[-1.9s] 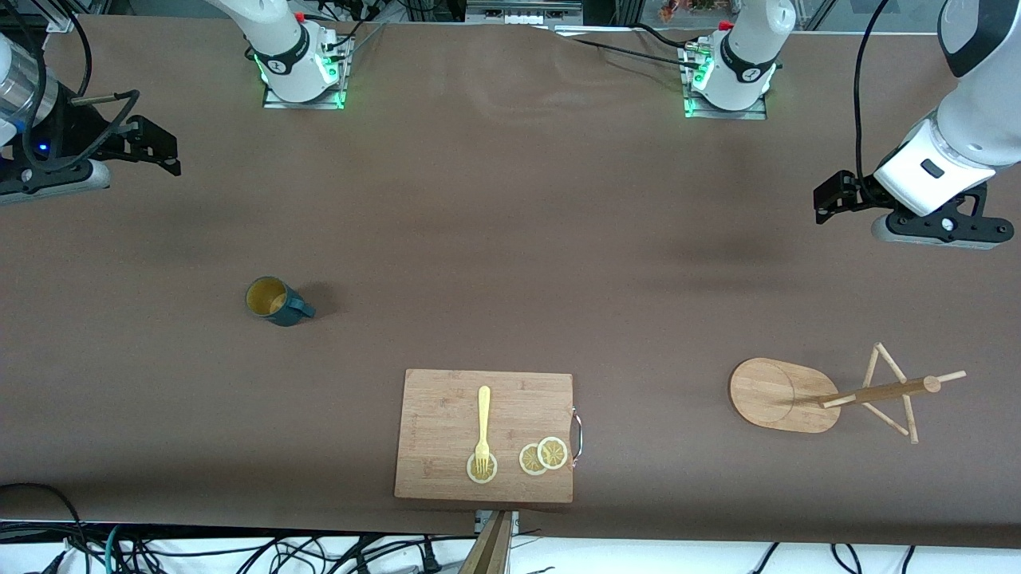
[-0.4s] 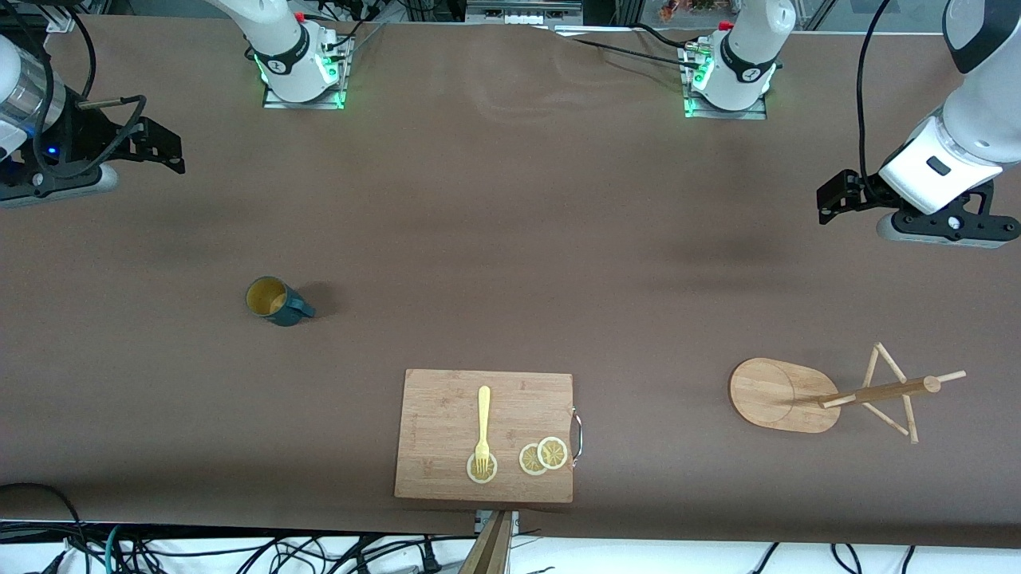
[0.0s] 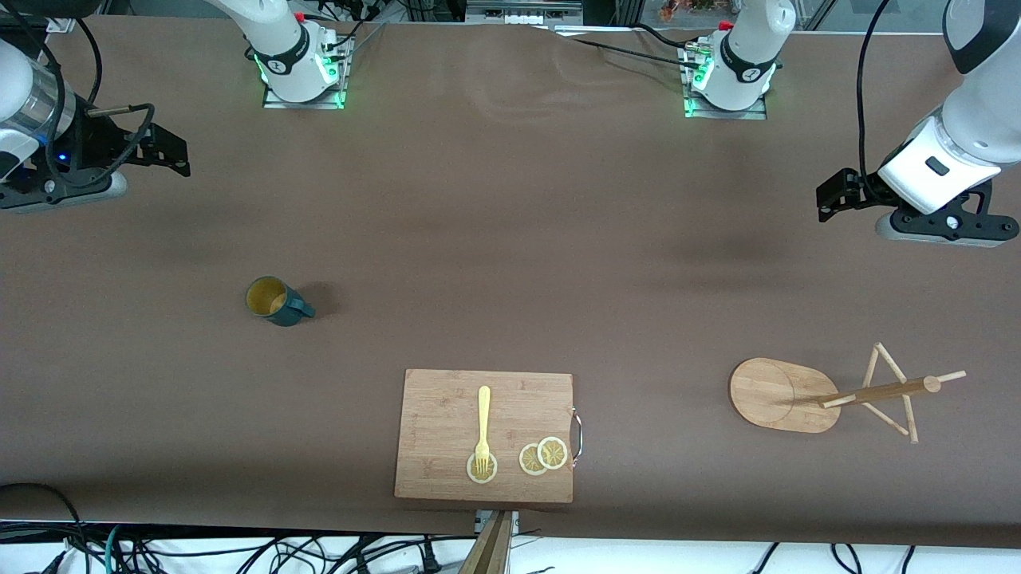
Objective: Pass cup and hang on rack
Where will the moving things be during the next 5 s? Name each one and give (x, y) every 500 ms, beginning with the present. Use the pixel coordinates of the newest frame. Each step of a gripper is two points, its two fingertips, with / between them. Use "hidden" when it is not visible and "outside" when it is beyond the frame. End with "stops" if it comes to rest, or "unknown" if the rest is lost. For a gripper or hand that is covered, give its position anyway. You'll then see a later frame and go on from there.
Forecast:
teal mug with yellow interior: (278, 301) (278, 301) (278, 301) (278, 301) (278, 301) (278, 302) (295, 300) (340, 293) (458, 258) (532, 242) (572, 223)
robot's right gripper: (123, 182)/(185, 171) (142, 221)/(199, 213) (184, 276)/(234, 271) (199, 292)/(245, 289) (220, 302)/(259, 300) (236, 301)/(257, 300) (253, 301)/(255, 300) (310, 296)/(312, 295) (428, 262)/(430, 261) (519, 236)/(521, 236) (557, 218)/(559, 217)

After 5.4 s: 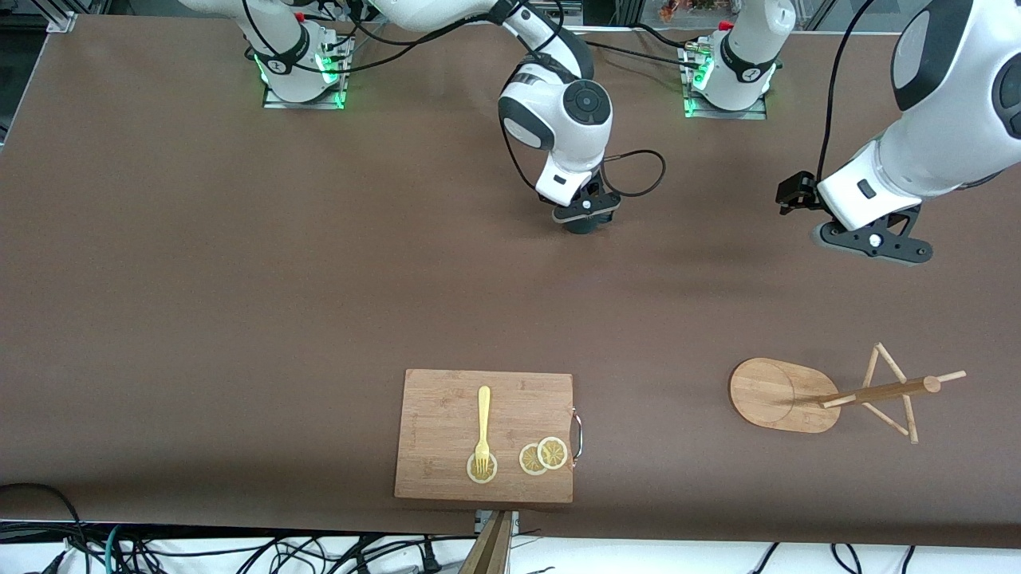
teal mug with yellow interior: (585, 207) (585, 207) (585, 207) (585, 207) (585, 207) (585, 207) (584, 208) (591, 219) (628, 251) (718, 278) (785, 285)
robot's left gripper: (786, 208)/(845, 221) (792, 209)/(843, 233) (753, 196)/(782, 235) (710, 197)/(716, 243) (657, 204)/(655, 246) (620, 200)/(619, 238) (601, 197)/(600, 224) (604, 213)/(604, 222) (643, 245)/(643, 255) (741, 271)/(741, 281) (811, 270)/(808, 277)
robot's right gripper: (564, 206)/(566, 206) (559, 208)/(569, 205) (528, 202)/(564, 197) (378, 252)/(433, 255) (221, 233)/(279, 238) (175, 190)/(236, 193) (140, 192)/(200, 190) (136, 192)/(198, 190) (121, 190)/(185, 189) stops

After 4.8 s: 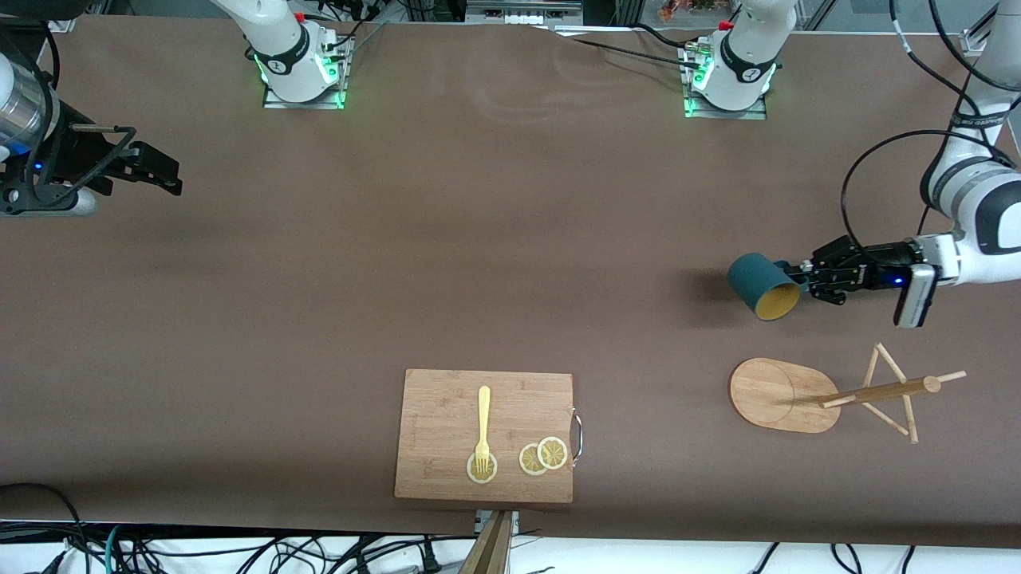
teal mug with yellow interior: (764, 287) (808, 282) (845, 306) (873, 330) (884, 345) (879, 353) (870, 357) stops
robot's left gripper: (785, 274)/(784, 283) (831, 268)/(827, 274) (877, 287)/(870, 289) (896, 315)/(887, 314) (907, 328)/(896, 326) (905, 336)/(894, 334) (930, 333)/(895, 326) (918, 293)/(921, 291) (876, 273)/(925, 280) (800, 253)/(862, 269) (809, 247)/(875, 259)

